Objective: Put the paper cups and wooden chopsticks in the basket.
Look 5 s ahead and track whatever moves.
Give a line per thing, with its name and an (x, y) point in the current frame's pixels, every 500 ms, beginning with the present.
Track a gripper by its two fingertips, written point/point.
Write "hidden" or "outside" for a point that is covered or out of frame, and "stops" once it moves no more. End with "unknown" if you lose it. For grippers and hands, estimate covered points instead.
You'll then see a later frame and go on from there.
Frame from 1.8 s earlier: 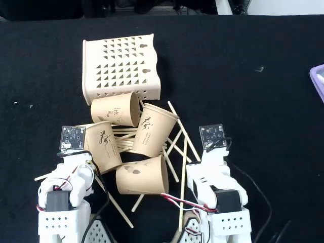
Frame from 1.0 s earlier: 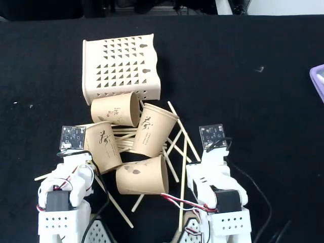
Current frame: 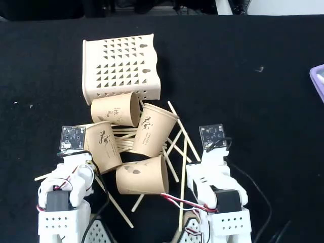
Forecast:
beige plastic basket: (120, 69) (120, 69) (120, 69) (120, 69) (120, 69) (120, 69) (120, 69) (104, 64) (76, 58) (65, 60) (58, 62)
brown paper cup: (116, 109) (116, 109) (116, 109) (116, 109) (116, 109) (116, 109) (116, 109) (116, 107) (117, 102) (117, 101) (117, 100)
brown paper cup: (154, 130) (154, 130) (154, 130) (154, 130) (154, 130) (154, 130) (154, 130) (154, 130) (153, 132) (151, 136) (150, 138)
brown paper cup: (100, 147) (100, 147) (100, 147) (95, 149) (91, 151) (88, 152) stops
brown paper cup: (143, 176) (143, 176) (143, 176) (143, 176) (143, 176) (143, 176) (143, 176) (143, 177) (143, 183) (143, 197) (141, 212)
left gripper: (91, 168)/(87, 171) (91, 168)/(87, 171) (90, 168)/(86, 171) (81, 132)/(77, 140) (71, 97)/(67, 110) (73, 70)/(69, 85) (84, 61)/(82, 72) (73, 67)/(71, 74) (47, 68)/(46, 75) (26, 53)/(25, 63) (28, 47)/(27, 58)
right gripper: (195, 165)/(200, 164) (195, 165)/(200, 164) (192, 143)/(199, 144) (185, 116)/(196, 116) (177, 90)/(193, 88) (172, 82)/(191, 80) (171, 94)/(190, 92) (170, 95)/(189, 93) (168, 98)/(187, 94) stops

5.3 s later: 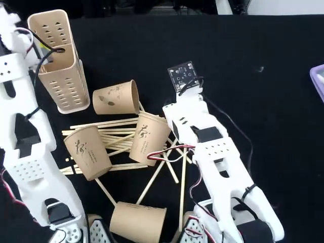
beige plastic basket: (58, 62) (67, 59) (70, 58) (74, 57) (96, 59) (115, 61) (124, 63) (135, 65) (143, 66) stops
brown paper cup: (117, 99) (117, 99) (118, 100) (119, 101) (127, 106) (134, 109) (139, 109) (146, 110) (153, 112) stops
brown paper cup: (150, 138) (150, 138) (150, 138) (150, 138) (154, 140) (159, 143) (161, 145) (163, 147) (165, 150) stops
wooden chopstick: (158, 170) (158, 170) (158, 170) (158, 170) (160, 171) (163, 173) (164, 173) (167, 175) (170, 177) stops
wooden chopstick: (159, 142) (159, 142) (159, 142) (159, 142) (163, 145) (168, 149) (177, 155) (181, 158) stops
left gripper: (50, 50)/(50, 61) (60, 50)/(60, 59) (63, 51)/(63, 59) (66, 52)/(66, 60) (86, 54)/(85, 61) (103, 57)/(100, 64) (114, 60)/(109, 66) (125, 62)/(121, 69) (134, 64)/(129, 71) stops
right gripper: (169, 99)/(187, 96) (169, 99)/(187, 96) (169, 99)/(187, 96) (169, 99)/(187, 96) (169, 98)/(187, 95) (179, 71)/(200, 69) (183, 45)/(204, 41) (181, 39)/(202, 35) (181, 40)/(201, 36) (177, 43)/(195, 37) (171, 47)/(182, 42)

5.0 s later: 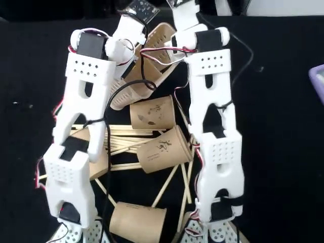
beige plastic basket: (143, 67) (145, 66) (148, 64) (149, 62) (150, 61) (148, 63) (142, 66) (135, 68) (131, 71) (129, 73) (126, 76)
wooden chopstick: (161, 132) (164, 133) (169, 133) stops
left gripper: (134, 64)/(129, 71) (129, 62)/(125, 70) (123, 62)/(121, 74) (125, 65)/(126, 77) (124, 59)/(124, 72) (124, 59)/(124, 74) (117, 59)/(116, 74) (109, 59)/(107, 75) (103, 58)/(100, 72) (97, 57)/(94, 69) (94, 57)/(90, 69)
right gripper: (171, 47)/(182, 42) (179, 46)/(189, 42) (185, 45)/(194, 42) (186, 45)/(195, 42) (187, 45)/(196, 42) (186, 45)/(195, 42) (179, 48)/(188, 45) (171, 51)/(180, 48) (168, 58)/(177, 55) (166, 66)/(175, 63) (163, 72)/(173, 69)

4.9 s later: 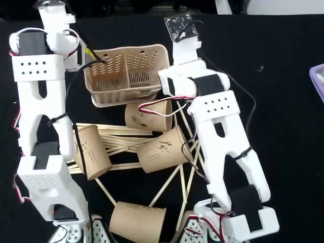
beige plastic basket: (127, 75) (125, 80) (128, 88) (130, 84) (130, 78) (131, 80) (130, 82) (127, 83) (126, 79) (130, 78) (131, 77)
brown paper cup: (149, 115) (150, 116) (152, 122) stops
wooden chopstick: (168, 134) (168, 136) (167, 142) stops
left gripper: (93, 56)/(90, 67) (98, 65)/(93, 76) (100, 72)/(95, 85) (101, 66)/(96, 79) (95, 53)/(94, 64) (93, 51)/(92, 61) (94, 46)/(97, 56) (98, 56)/(94, 67) (97, 54)/(94, 64) (97, 50)/(96, 60) (93, 45)/(96, 54)
right gripper: (164, 72)/(173, 69) (163, 74)/(172, 71) (167, 85)/(175, 82) (168, 80)/(176, 77) (168, 68)/(176, 67) (169, 65)/(176, 64) (168, 66)/(175, 65) (162, 65)/(169, 64) (162, 64)/(170, 63) (164, 68)/(174, 65) (165, 65)/(180, 61)

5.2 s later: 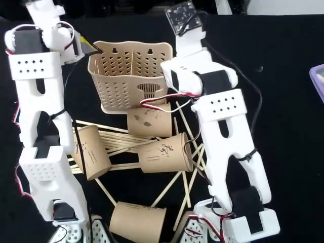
brown paper cup: (150, 120) (150, 120) (150, 120) (150, 120) (150, 120) (150, 120) (150, 120) (166, 112) (183, 77) (169, 38) (155, 41)
brown paper cup: (166, 154) (166, 154) (166, 154) (166, 154) (166, 154) (166, 154) (166, 155) (166, 162) (166, 167) stops
brown paper cup: (88, 152) (88, 152) (88, 152) (90, 154) (93, 160) stops
left gripper: (90, 43)/(95, 51) (66, 37)/(68, 45) (62, 90)/(63, 99) (72, 132)/(70, 145) (73, 135)/(71, 150) stops
right gripper: (165, 62)/(182, 58) (171, 61)/(191, 57) (180, 104)/(204, 99) (166, 135)/(189, 127) (160, 131)/(182, 126) (157, 128)/(176, 124) (157, 128)/(169, 124) (162, 121)/(170, 118) (162, 90)/(169, 88) (146, 51)/(153, 48) (135, 53)/(142, 50)

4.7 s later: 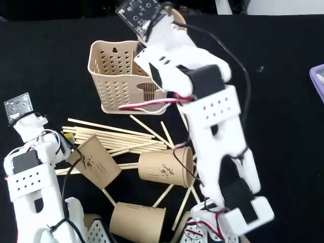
brown paper cup: (161, 34) (151, 46) (150, 66) stops
brown paper cup: (166, 167) (166, 167) (166, 167) (166, 167) (164, 169) (153, 179) (148, 181) (148, 179) (152, 168) (156, 160) (158, 158)
brown paper cup: (138, 223) (138, 223) (138, 223) (138, 223) (138, 224) (136, 229) stops
wooden chopstick: (176, 180) (176, 180) (176, 180) (176, 180) (176, 181) (179, 182) (180, 183) stops
wooden chopstick: (181, 163) (181, 163) (181, 163) (181, 163) (179, 165) (169, 175) (165, 180) (165, 180) (172, 183) (176, 184) (177, 184)
right gripper: (139, 46)/(146, 43) (132, 59)/(139, 55) (135, 63)/(156, 52) (163, 117)/(182, 93) (181, 161)/(195, 131) (172, 169)/(184, 141) (156, 185)/(163, 160) (146, 193)/(149, 172) (157, 180)/(162, 157) (167, 171)/(174, 147) (170, 171)/(176, 148)

